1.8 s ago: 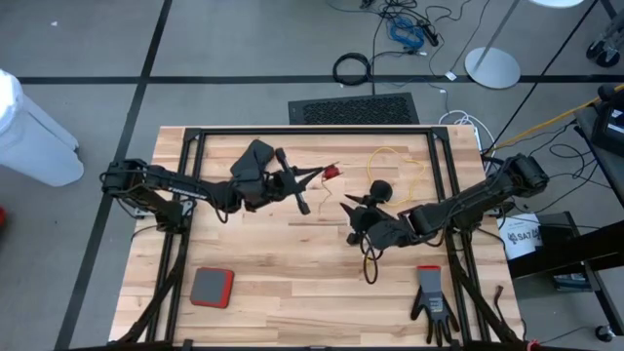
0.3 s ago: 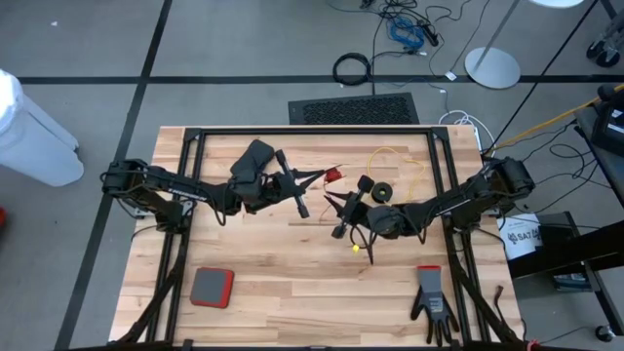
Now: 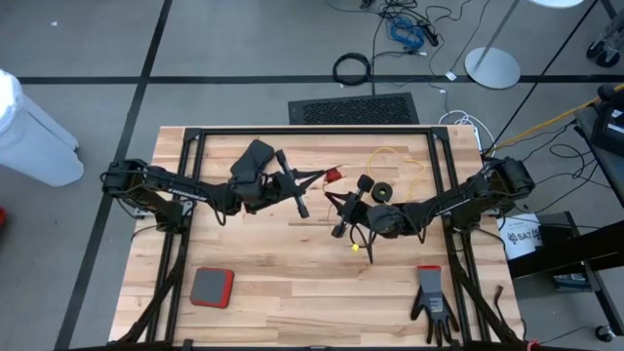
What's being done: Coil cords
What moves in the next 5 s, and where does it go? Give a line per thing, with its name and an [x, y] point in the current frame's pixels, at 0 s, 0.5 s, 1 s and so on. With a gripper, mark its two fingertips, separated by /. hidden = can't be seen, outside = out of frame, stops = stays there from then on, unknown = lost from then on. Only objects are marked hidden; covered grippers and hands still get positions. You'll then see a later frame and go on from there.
thin red cord: [330, 185] [330, 183] [334, 182] [337, 184] [340, 186] [342, 188] [343, 191] [338, 189] stops
robot's left gripper: [324, 171]/[324, 171] [321, 168]/[321, 168] [321, 163]/[321, 163] [318, 158]/[318, 158] [319, 160]/[319, 160] stops
robot's right gripper: [326, 193]/[326, 193] [333, 193]/[333, 193] [338, 206]/[338, 206] [341, 213]/[341, 213] [361, 203]/[361, 203] [360, 230]/[361, 230] [361, 229]/[365, 219] [351, 198]/[357, 190] [338, 187]/[343, 178] [339, 179]/[340, 177] [342, 183]/[342, 183]

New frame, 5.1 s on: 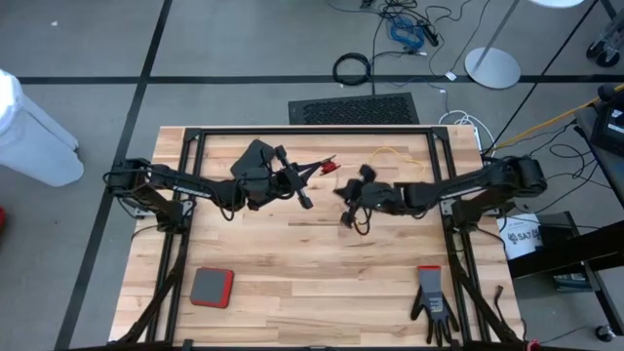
robot's right gripper: [334, 192]/[334, 192] [329, 216]/[329, 216] [354, 201]/[354, 201] [348, 215]/[350, 209] [366, 205]/[372, 197] [340, 200]/[346, 190] [319, 187]/[325, 178] [320, 179]/[323, 174] [317, 181]/[317, 181] [346, 179]/[346, 179] [330, 209]/[330, 209]

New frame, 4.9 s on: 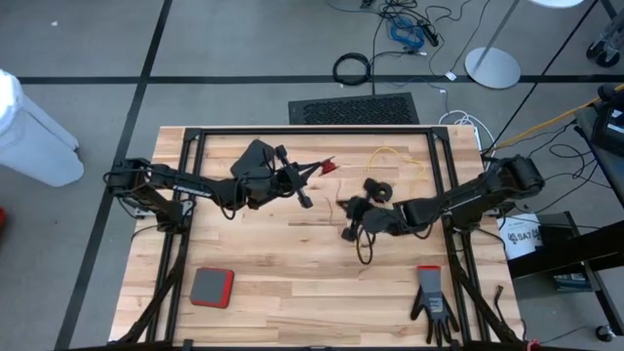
thin red cord: [334, 193] [331, 199] [350, 193] [341, 195] [333, 197] [329, 198] [329, 198] [329, 197] [336, 194] [329, 198] [343, 196]
robot's right gripper: [337, 201]/[337, 201] [331, 218]/[331, 218] [363, 195]/[363, 195] [351, 216]/[351, 214] [337, 222]/[341, 209] [320, 197]/[324, 188] [319, 185]/[324, 177] [317, 185]/[317, 184] [338, 180]/[338, 180] [322, 214]/[322, 214] [348, 191]/[348, 191]

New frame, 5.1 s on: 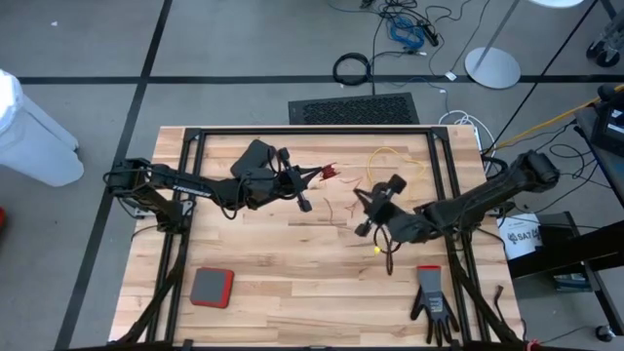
thin red cord: [347, 195] [342, 203] [325, 209] [321, 214] [321, 214] [322, 213] [326, 211] [331, 208] [331, 211] [344, 206] [343, 209]
robot's right gripper: [355, 189]/[355, 189] [353, 206]/[353, 206] [335, 224]/[336, 218] [324, 204]/[328, 195] [313, 195]/[317, 187] [315, 187]/[320, 181] [315, 192]/[315, 192] [346, 185]/[346, 185] [321, 220]/[321, 220] [355, 198]/[355, 198] [363, 209]/[363, 209]

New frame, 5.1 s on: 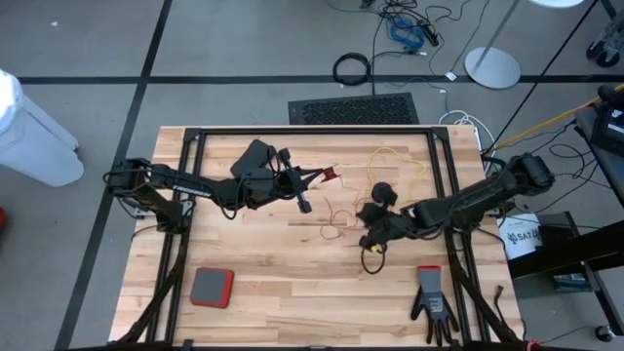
robot's right gripper: [357, 215]/[357, 215] [356, 229]/[359, 222] [363, 224]/[367, 217] [343, 203]/[347, 195] [330, 185]/[334, 178] [326, 183]/[326, 183] [336, 186]/[336, 186] [340, 205]/[340, 205] [324, 227]/[324, 227] [365, 198]/[365, 198] [348, 217]/[349, 215]

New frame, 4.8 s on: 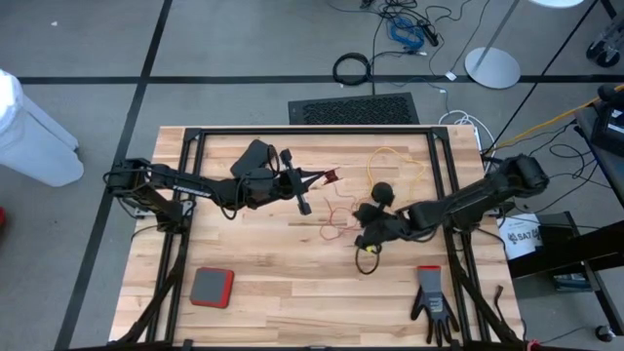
robot's right gripper: [354, 214]/[354, 214] [351, 220]/[355, 212] [339, 225]/[344, 213] [334, 199]/[340, 187] [328, 191]/[332, 183] [324, 192]/[324, 192] [334, 194]/[334, 194] [359, 191]/[359, 191] [324, 218]/[324, 218] [357, 196]/[357, 196] [370, 198]/[370, 198]

